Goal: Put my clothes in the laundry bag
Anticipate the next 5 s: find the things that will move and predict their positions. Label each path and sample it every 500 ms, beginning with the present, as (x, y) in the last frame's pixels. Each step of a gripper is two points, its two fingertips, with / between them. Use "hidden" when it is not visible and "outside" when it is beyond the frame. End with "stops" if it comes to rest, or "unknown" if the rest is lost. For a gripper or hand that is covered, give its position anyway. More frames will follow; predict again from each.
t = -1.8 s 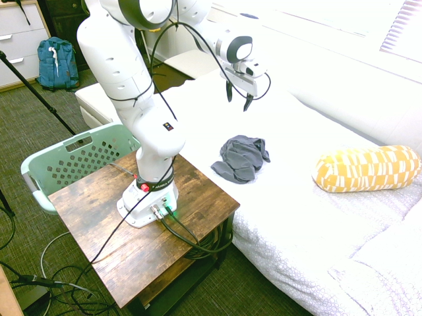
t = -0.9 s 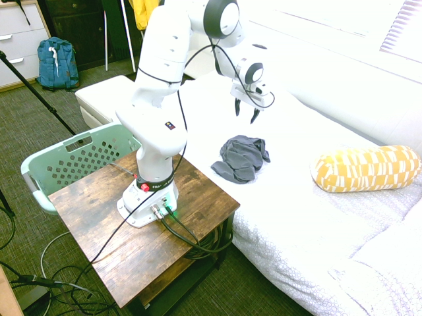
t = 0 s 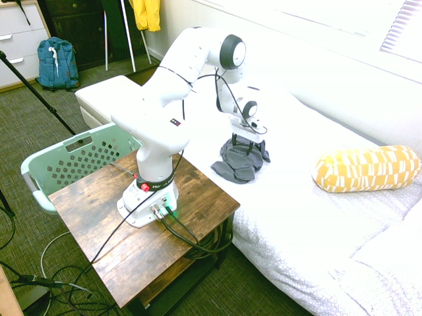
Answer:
grey long-sleeved shirt: (241, 159) (241, 160) (241, 160) (241, 161) (241, 159) (241, 151) (225, 132) (197, 127) (168, 134) (146, 141) (151, 148)
robot gripper: (234, 147)/(247, 155) (230, 152)/(245, 159) (233, 153)/(245, 159) (236, 156)/(243, 158) (240, 151)/(243, 153) (241, 129)/(244, 130) (212, 96)/(216, 97) (171, 92)/(175, 92) (132, 107)/(136, 107) (101, 118)/(106, 118) (104, 115)/(114, 117)

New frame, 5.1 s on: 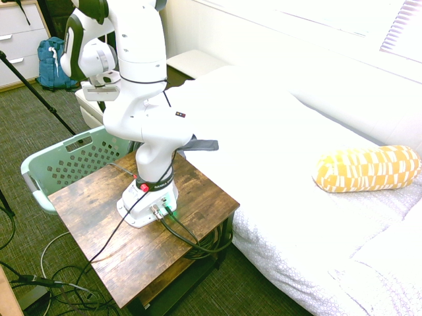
grey long-sleeved shirt: (152, 149) (152, 149) (152, 149) (152, 149) (152, 149) (152, 149) (152, 147) (150, 142) (130, 150) (126, 158) (129, 167)
robot gripper: (104, 115)/(115, 117) (126, 120)/(138, 124) (148, 126)/(162, 131) (166, 131)/(180, 138) (167, 134)/(177, 139) (170, 136)/(173, 137) (171, 130)/(174, 131) (162, 111)/(165, 112) (116, 116)/(119, 118) (110, 133)/(115, 134) (111, 128)/(125, 134)

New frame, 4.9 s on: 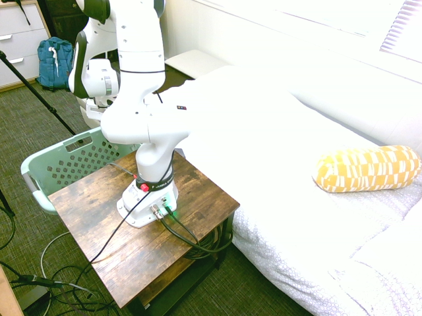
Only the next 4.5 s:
robot gripper: (107, 130)/(121, 135) (135, 119)/(150, 125) (145, 126)/(159, 132) (152, 134)/(165, 139) (155, 137)/(162, 139) (156, 136)/(159, 138) (147, 127)/(151, 128) (125, 128)/(129, 129) (112, 136)/(120, 139) (121, 122)/(134, 127)

